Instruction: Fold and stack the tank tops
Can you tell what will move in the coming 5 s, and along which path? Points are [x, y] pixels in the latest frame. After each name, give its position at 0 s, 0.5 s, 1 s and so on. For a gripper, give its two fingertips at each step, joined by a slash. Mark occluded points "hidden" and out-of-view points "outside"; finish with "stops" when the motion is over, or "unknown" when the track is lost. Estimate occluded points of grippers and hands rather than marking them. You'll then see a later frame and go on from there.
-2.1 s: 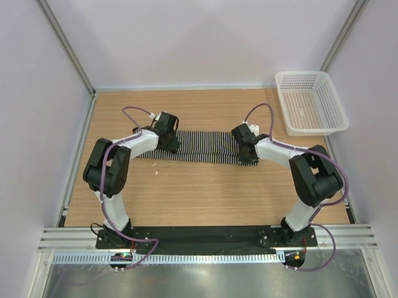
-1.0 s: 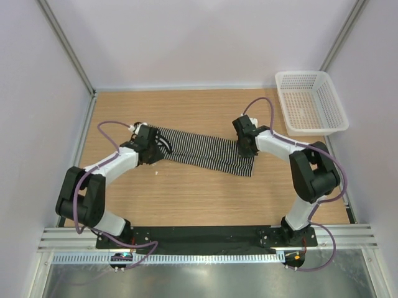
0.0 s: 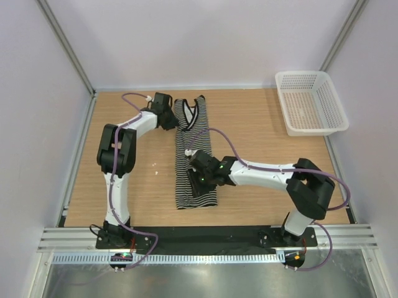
black-and-white striped tank top: [194, 155] [194, 155] [194, 155] [194, 155] [194, 155] [194, 155] [194, 156] [194, 151] [193, 140] [193, 129] [194, 126]
robot's left gripper: [175, 126]/[178, 125] [168, 151]/[174, 149] [180, 184]/[186, 182] [176, 192]/[185, 189] [174, 206]/[182, 203] [177, 207]/[182, 204] [179, 206]/[180, 205] [181, 198]/[181, 198] [181, 179]/[182, 179] [178, 156]/[178, 156] [177, 135]/[177, 135]
robot's right gripper: [193, 195]/[200, 192] [202, 193]/[206, 192] [208, 207]/[212, 206] [207, 198]/[215, 196] [212, 200]/[219, 200] [209, 201]/[217, 200] [211, 203]/[211, 203] [211, 197]/[211, 197] [208, 173]/[208, 173] [205, 152]/[205, 152] [206, 133]/[206, 133]

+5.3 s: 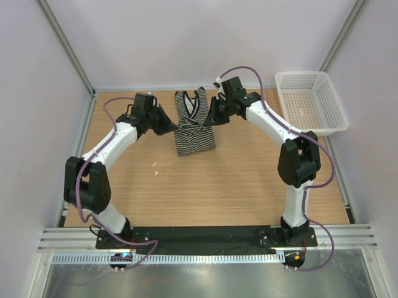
black-and-white striped tank top: [194, 124] [195, 122] [196, 121] [196, 121] [196, 121] [198, 128] [201, 141] [208, 152] [208, 152] [209, 152] [207, 156]
robot's left gripper: [177, 128]/[177, 128] [180, 118]/[180, 118] [179, 116]/[186, 109] [174, 128]/[181, 122] [179, 144]/[184, 140] [183, 146]/[183, 146] [181, 167]/[182, 166] [177, 171]/[182, 170] [197, 177]/[200, 176] [202, 182]/[204, 181] [196, 185]/[201, 184]
robot's right gripper: [206, 125]/[206, 125] [205, 116]/[206, 116] [202, 109]/[212, 115] [209, 120]/[218, 123] [213, 140]/[218, 141] [215, 147]/[215, 147] [221, 170]/[221, 170] [222, 173]/[225, 173] [199, 158]/[199, 158] [200, 150]/[200, 150] [202, 136]/[205, 138]

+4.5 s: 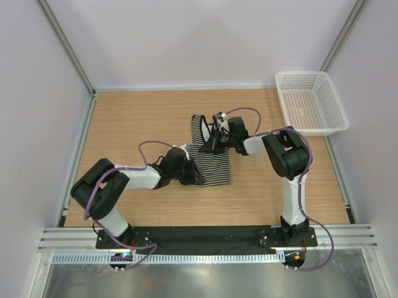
black-and-white striped tank top: [210, 151] [207, 156] [205, 157] [205, 157] [205, 158] [207, 159] [209, 161] [209, 162] [207, 163] [204, 157] [203, 152]
robot's left gripper: [202, 182]/[204, 181] [197, 185]/[202, 184] [187, 183]/[196, 181] [179, 192]/[187, 190] [182, 192]/[187, 191] [186, 192]/[186, 192] [183, 195]/[189, 194] [191, 198]/[191, 198] [192, 197]/[192, 197] [194, 183]/[194, 183] [193, 177]/[193, 177]
robot's right gripper: [200, 151]/[200, 151] [202, 137]/[204, 138] [217, 162]/[224, 163] [218, 190]/[227, 190] [219, 192]/[220, 192] [223, 195]/[223, 195] [226, 194]/[226, 194] [226, 195]/[226, 195] [228, 196]/[229, 196] [227, 175]/[227, 175] [226, 166]/[226, 166]

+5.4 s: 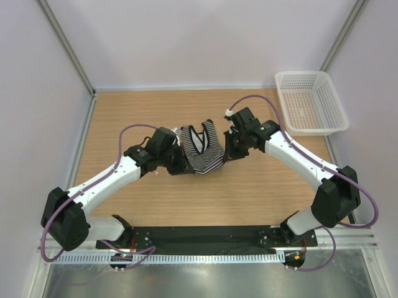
black-and-white striped tank top: [202, 148] [208, 167] [212, 162] [211, 149] [211, 149] [217, 168] [222, 177] [221, 168] [228, 161] [234, 154] [234, 153]
robot's left gripper: [194, 172]/[194, 172] [199, 198]/[199, 198] [199, 187]/[199, 187] [199, 160]/[199, 160] [200, 152]/[200, 152] [201, 182]/[201, 182] [201, 186]/[202, 186] [203, 158]/[203, 158] [208, 145]/[209, 145] [214, 139]/[216, 138] [210, 138]/[217, 133]
robot's right gripper: [225, 161]/[225, 161] [235, 183]/[235, 183] [233, 174]/[233, 174] [229, 153]/[229, 153] [226, 145]/[226, 145] [234, 167]/[234, 167] [239, 174]/[239, 174] [241, 157]/[241, 157] [241, 142]/[242, 142] [245, 135]/[246, 135] [247, 130]/[254, 134]

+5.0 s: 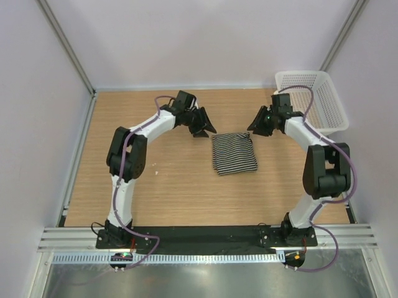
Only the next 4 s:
robot's left gripper: [210, 136]/[217, 132] [235, 151]/[237, 150] [231, 160]/[232, 159] [224, 148]/[225, 148] [225, 137]/[227, 137] [221, 140]/[224, 138] [194, 139]/[211, 135] [156, 167]/[175, 166] [142, 164]/[161, 162]
robot's right gripper: [248, 130]/[253, 132] [234, 137]/[234, 137] [233, 132]/[234, 134] [242, 127]/[244, 129] [247, 164]/[247, 164] [260, 167]/[260, 167] [264, 143]/[275, 148] [270, 153]/[288, 163] [278, 160]/[293, 173]

